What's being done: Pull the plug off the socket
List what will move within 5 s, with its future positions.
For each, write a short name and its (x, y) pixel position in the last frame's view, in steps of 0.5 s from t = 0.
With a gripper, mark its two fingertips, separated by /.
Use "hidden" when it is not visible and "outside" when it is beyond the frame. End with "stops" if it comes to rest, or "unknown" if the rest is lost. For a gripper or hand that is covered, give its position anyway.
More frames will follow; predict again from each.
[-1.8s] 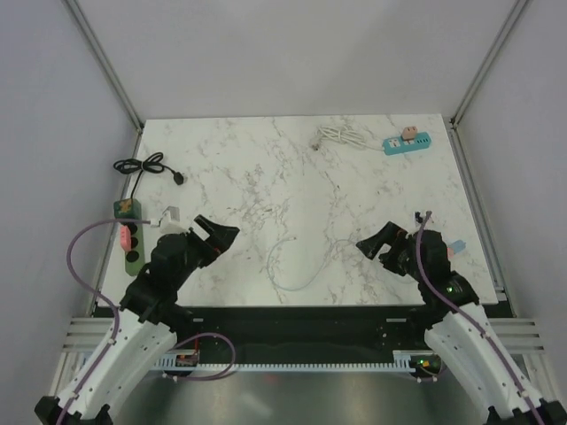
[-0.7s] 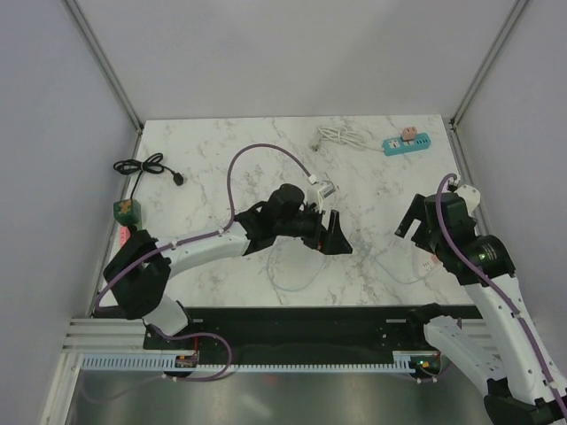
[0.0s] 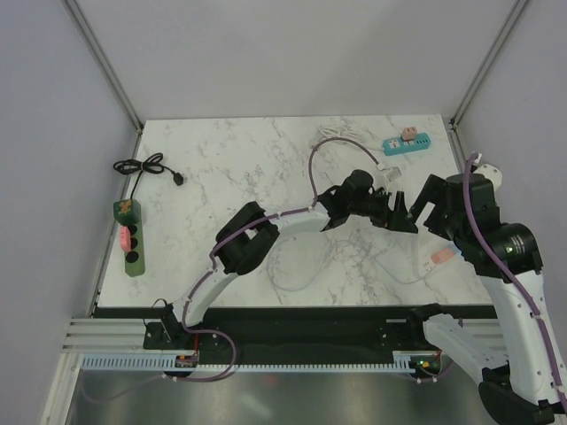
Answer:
white triangular socket: (431, 255) (431, 255) (431, 256) (401, 251) (373, 245) stops
light blue charger plug with cable: (457, 247) hidden hidden hidden (391, 232) stops
salmon charger plug: (443, 256) (443, 256) (442, 257) (411, 250) (383, 242) stops
robot's left gripper: (403, 227)/(417, 231) (411, 247)/(426, 248) (415, 248)/(425, 247) (397, 243)/(398, 243) (356, 231)/(358, 231) (348, 235)/(362, 235) (351, 241)/(364, 240) stops
robot's right gripper: (413, 208)/(448, 224) (412, 216)/(447, 230) (408, 222)/(443, 235) (395, 230)/(428, 242) (375, 231)/(404, 243) (384, 217)/(413, 233) (387, 214)/(412, 233) (382, 215)/(401, 235) (380, 218)/(397, 236) (380, 224)/(393, 237) (383, 227)/(390, 235)

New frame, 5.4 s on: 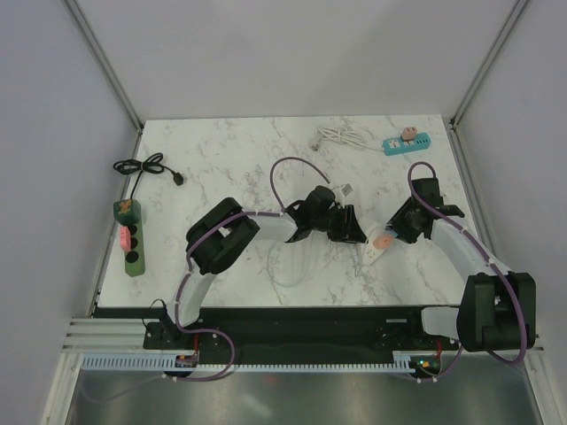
light blue charger plug with cable: (392, 233) (393, 231) (394, 229) (395, 228) (391, 230) (389, 236) (395, 234) (402, 233) (402, 231) (392, 231) (404, 224)
salmon charger plug: (383, 242) (385, 240) (387, 238) (388, 237) (384, 240) (383, 247) (390, 245) (397, 244) (397, 241) (391, 239) (390, 237)
robot's left gripper: (358, 241)/(366, 241) (359, 240)/(366, 240) (362, 239)/(369, 239) (363, 239)/(370, 240) (359, 243)/(367, 243) (359, 247)/(366, 246) (364, 243)/(372, 242) (372, 240)/(382, 240) (371, 240)/(381, 239) (363, 235)/(372, 234) (364, 233)/(372, 231)
robot's right gripper: (386, 228)/(395, 235) (387, 227)/(396, 234) (390, 224)/(399, 229) (390, 223)/(399, 228) (385, 226)/(394, 230) (382, 234)/(391, 239) (388, 231)/(396, 236) (398, 228)/(408, 233) (398, 228)/(407, 232) (389, 224)/(398, 229) (397, 226)/(406, 231)

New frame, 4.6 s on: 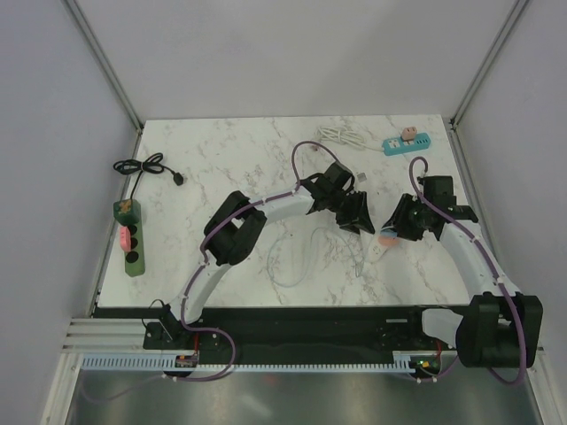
white triangular socket: (375, 241) (377, 238) (378, 232) stops
light blue charger plug with cable: (389, 232) (409, 221) (408, 219) (386, 223) (352, 228) (286, 228) hidden (283, 225) stops
salmon charger plug: (389, 239) (390, 236) (392, 226) hidden hidden (388, 221) (388, 221) hidden hidden (388, 221) (388, 221)
robot's left gripper: (364, 233)/(372, 232) (364, 231)/(372, 229) (368, 221)/(377, 220) (344, 213)/(365, 208) (300, 167)/(323, 159) (258, 154)/(282, 146) (258, 185)/(282, 181) (242, 179)/(267, 172) (240, 178)/(265, 170) (259, 183)/(281, 179) (332, 204)/(353, 207)
robot's right gripper: (384, 228)/(392, 233) (404, 216)/(414, 221) (403, 213)/(412, 219) (393, 221)/(402, 226) (345, 224)/(353, 228) (283, 223)/(292, 226) (269, 221)/(277, 223) (271, 222)/(287, 223) (272, 216)/(297, 216) (328, 178)/(356, 183) (375, 216)/(405, 226)

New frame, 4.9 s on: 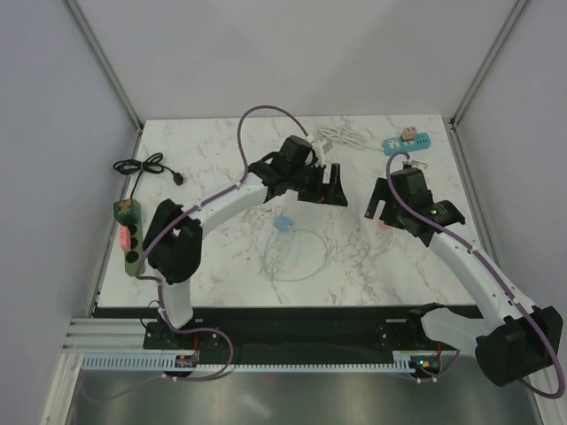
salmon charger plug: (388, 221) (388, 221) (388, 221) (389, 223) (390, 225) (387, 228) (385, 234) (385, 237) (388, 237) (396, 235) (399, 235)
robot's left gripper: (325, 202)/(346, 204) (349, 210)/(367, 212) (358, 220)/(375, 220) (363, 222)/(374, 222) (364, 223)/(375, 223) (368, 223)/(370, 223) (364, 229)/(369, 229) (360, 230)/(365, 229) (364, 233)/(370, 232) (369, 229)/(375, 228) (375, 230)/(380, 228)
robot's right gripper: (370, 210)/(400, 220) (391, 224)/(419, 238) (381, 221)/(408, 235) (377, 219)/(402, 234) (376, 217)/(400, 232) (381, 215)/(404, 231) (375, 226)/(394, 242) (377, 232)/(384, 238) (382, 234)/(389, 239) (389, 230)/(395, 236) (393, 230)/(400, 236)

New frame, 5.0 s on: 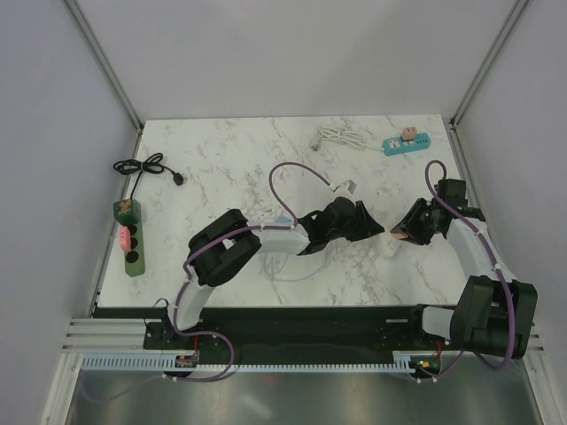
white triangular socket: (387, 238) (389, 237) (393, 235) (399, 240) stops
salmon charger plug: (400, 236) (403, 236) (408, 229) (411, 228) (412, 232) (381, 224) (320, 242) (306, 248) stops
robot's left gripper: (374, 230)/(380, 228) (377, 230)/(383, 228) (374, 226)/(379, 224) (383, 235)/(397, 234) (367, 243)/(386, 242) (332, 195)/(346, 194) (308, 182)/(323, 180) (297, 183)/(313, 179) (282, 178)/(298, 172) (284, 186)/(299, 181) (293, 212)/(308, 210)
robot's right gripper: (393, 230)/(400, 236) (396, 230)/(403, 236) (401, 224)/(408, 230) (405, 224)/(412, 230) (406, 228)/(414, 234) (372, 220)/(379, 224) (309, 242)/(317, 244) (297, 246)/(307, 248) (296, 246)/(317, 249) (340, 204)/(365, 215) (372, 148)/(394, 163)

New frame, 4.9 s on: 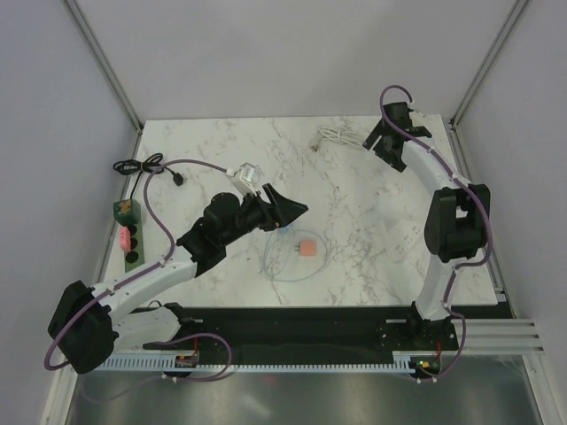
teal power strip with white cord: hidden (407, 143) (407, 143) (408, 144) (405, 149) hidden (351, 189) stops
pinkish beige cube plug: hidden (408, 134) (408, 134) (410, 134) (408, 138) hidden hidden (351, 178) (351, 178) hidden hidden
robot's left gripper: (292, 209)/(307, 206) (297, 219)/(310, 219) (298, 222)/(313, 224) (299, 223)/(314, 225) (302, 228)/(318, 230) (303, 221)/(321, 220) (291, 210)/(309, 209) (302, 179)/(321, 177) (331, 165)/(350, 173) (341, 171)/(357, 185) (351, 175)/(356, 179)
robot's right gripper: (372, 149)/(394, 165) (377, 139)/(395, 155) (382, 141)/(399, 155) (386, 144)/(400, 154) (382, 159)/(395, 168) (340, 189)/(353, 200) (321, 189)/(345, 203) (350, 180)/(373, 192) (387, 181)/(400, 199) (382, 183)/(392, 199) (379, 185)/(389, 201)

